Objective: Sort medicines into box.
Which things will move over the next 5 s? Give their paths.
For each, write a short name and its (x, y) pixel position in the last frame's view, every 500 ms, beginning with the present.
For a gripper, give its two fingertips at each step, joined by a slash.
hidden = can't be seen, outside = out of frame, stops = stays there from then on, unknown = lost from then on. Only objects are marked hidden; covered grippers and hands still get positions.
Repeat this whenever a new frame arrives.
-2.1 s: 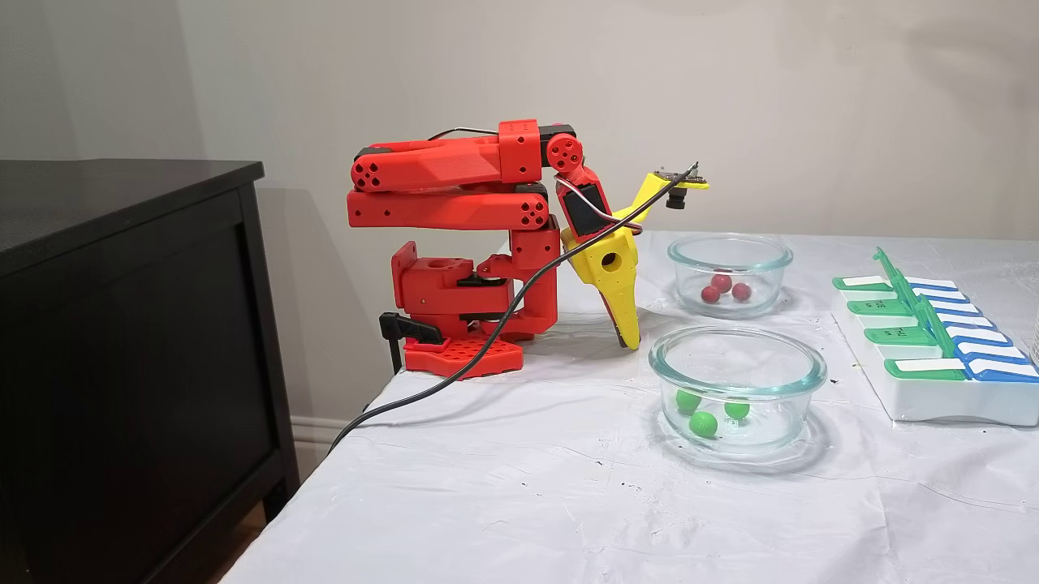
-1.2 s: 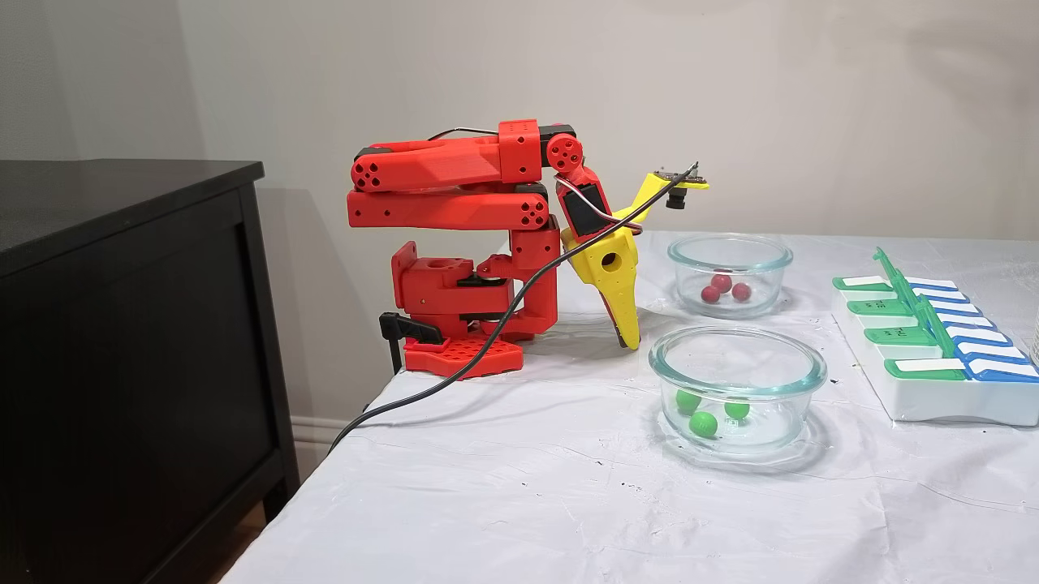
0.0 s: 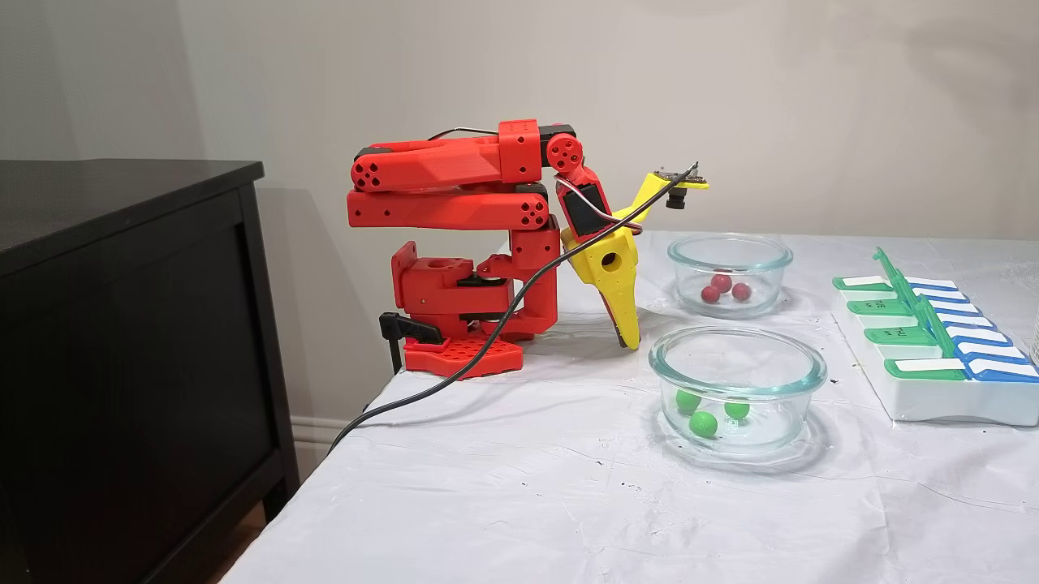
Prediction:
yellow and red gripper: (633, 347)/(625, 344) (633, 347)/(625, 344) (633, 347)/(625, 344) (633, 347)/(625, 344) (634, 319)/(634, 314) (672, 222)/(680, 214) (714, 201)/(725, 195) (723, 221)/(734, 217) (718, 221)/(730, 216) (709, 237)/(730, 232) (698, 256)/(730, 252)

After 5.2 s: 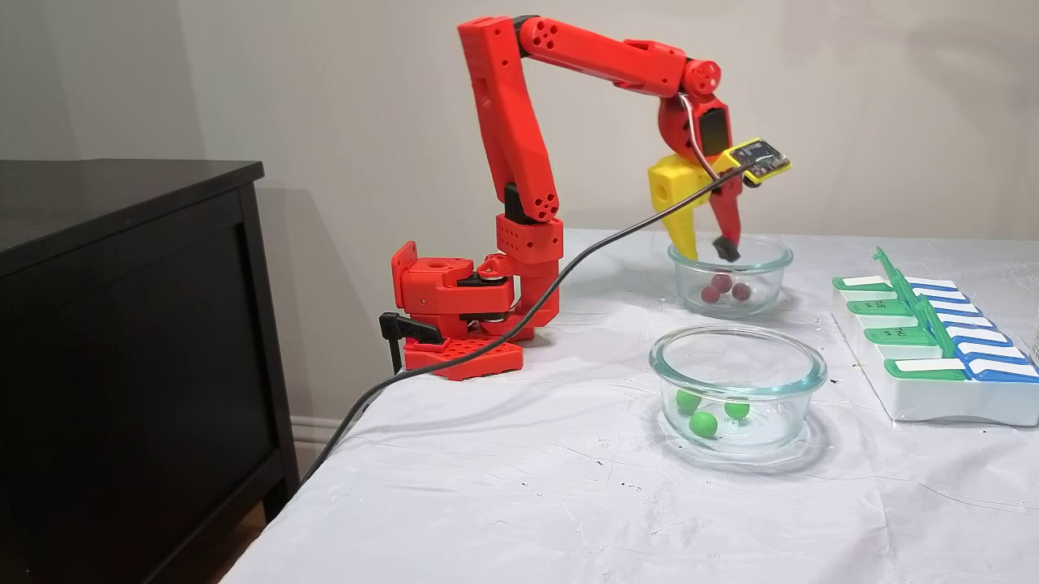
yellow and red gripper: (693, 264)/(731, 260) (695, 266)/(732, 261) (697, 267)/(733, 262) (699, 271)/(735, 266) (698, 279)/(734, 271) (701, 285)/(735, 275) (703, 287)/(738, 278) (700, 287)/(733, 278) (697, 290)/(727, 283) (696, 292)/(720, 288) (694, 289)/(716, 286)

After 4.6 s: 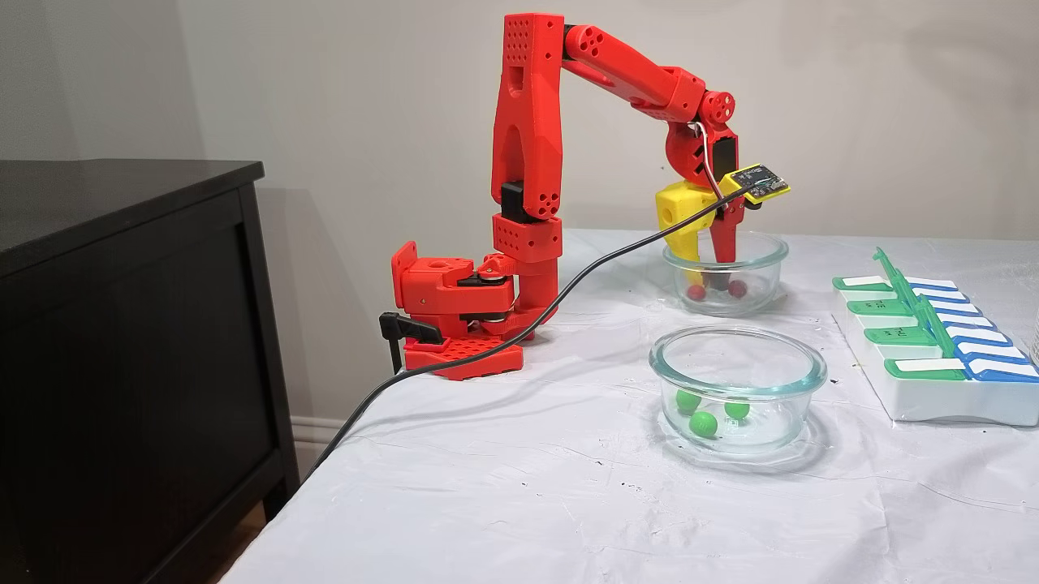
red ball: (716, 281) (711, 279) (707, 277) (703, 276) (702, 277) (699, 278) (711, 266) (734, 245) (756, 224) (807, 225) (845, 249)
red ball: (737, 289) (723, 290) (709, 291) (705, 294) (709, 295) (700, 292) stops
yellow and red gripper: (696, 292)/(719, 289) (693, 289)/(715, 285) (689, 285)/(711, 282) (689, 282)/(707, 279) (691, 283)/(717, 277) (685, 285)/(719, 280) (698, 274)/(728, 271) (722, 256)/(748, 251) (745, 238)/(768, 232) (799, 241)/(822, 233) (836, 265)/(860, 255)

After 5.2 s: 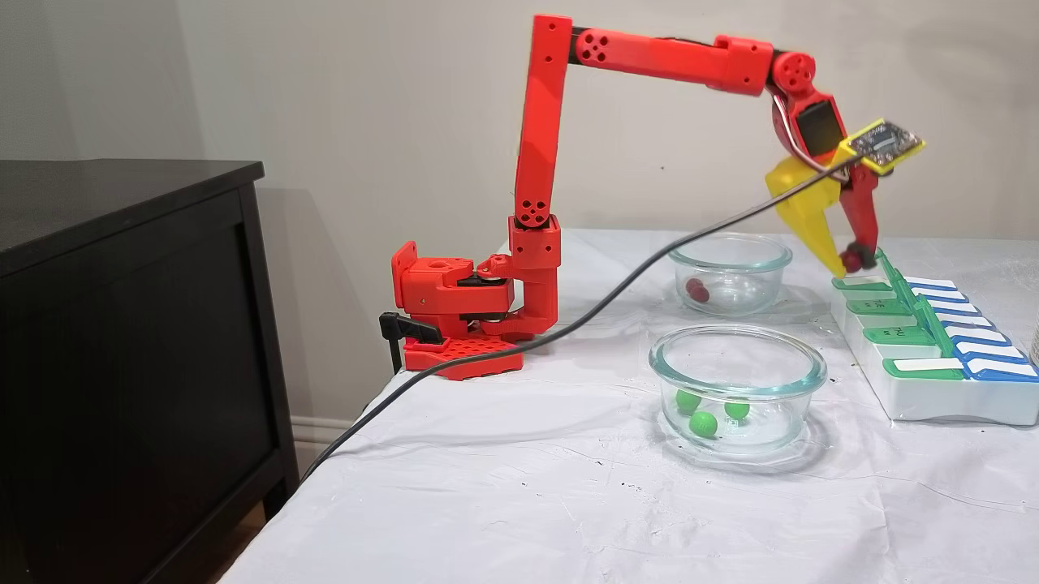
red ball: (851, 261) (851, 286) hidden hidden hidden hidden hidden hidden hidden hidden hidden
red ball: (695, 287) (695, 287) (695, 287) (695, 287) (695, 287) (695, 287) (695, 288) (698, 286) (696, 285) (696, 283) (724, 255)
yellow and red gripper: (841, 276)/(865, 266) (843, 300)/(867, 292) (798, 273)/(818, 268) (754, 247)/(768, 243) (715, 233)/(726, 232) (695, 269)/(714, 269) (688, 286)/(713, 286) (688, 289)/(715, 288) (686, 291)/(709, 290) (686, 290)/(702, 288) (713, 261)/(732, 260)

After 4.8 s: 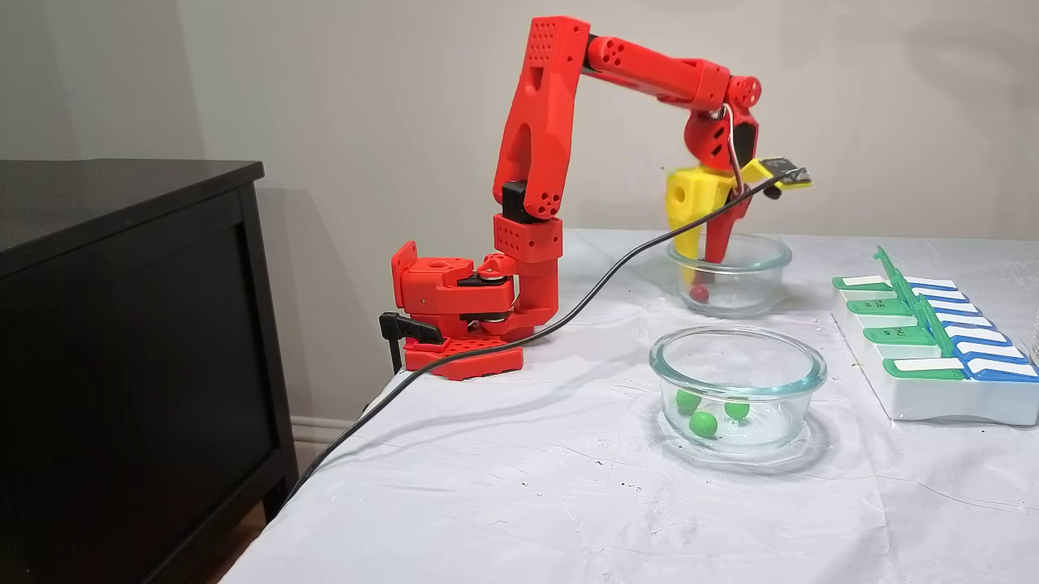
red ball: (698, 279) (763, 219) (857, 268) hidden hidden hidden hidden hidden hidden hidden hidden
yellow and red gripper: (687, 282)/(705, 282) (753, 230)/(773, 227) (847, 281)/(870, 273) (858, 296)/(886, 283) (868, 310)/(903, 294) (830, 269)/(852, 260) (744, 252)/(753, 250) (701, 267)/(706, 263) (702, 284)/(696, 277) (703, 300)/(695, 288) (700, 303)/(694, 292)

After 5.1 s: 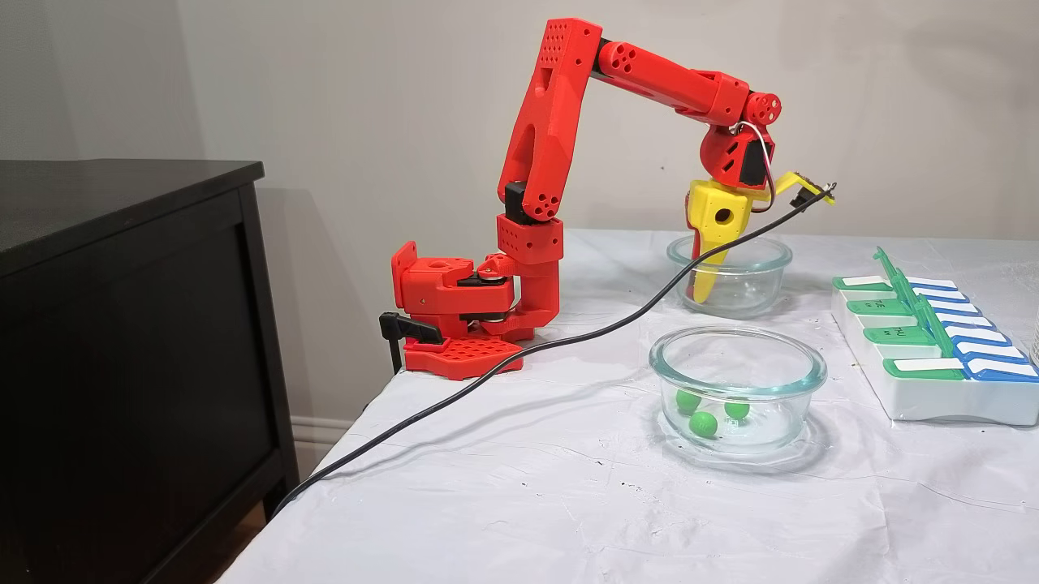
red ball: (698, 292) (696, 292) (704, 282) (774, 231) (857, 224) (878, 278) (898, 328) hidden hidden hidden hidden
yellow and red gripper: (700, 303)/(693, 292) (695, 301)/(692, 292) (701, 291)/(703, 284) (768, 243)/(782, 234) (847, 238)/(870, 225) (866, 292)/(893, 282) (885, 342)/(912, 333) (811, 337)/(836, 330) (737, 332)/(759, 328) (674, 329)/(695, 328) (693, 363)/(722, 357)

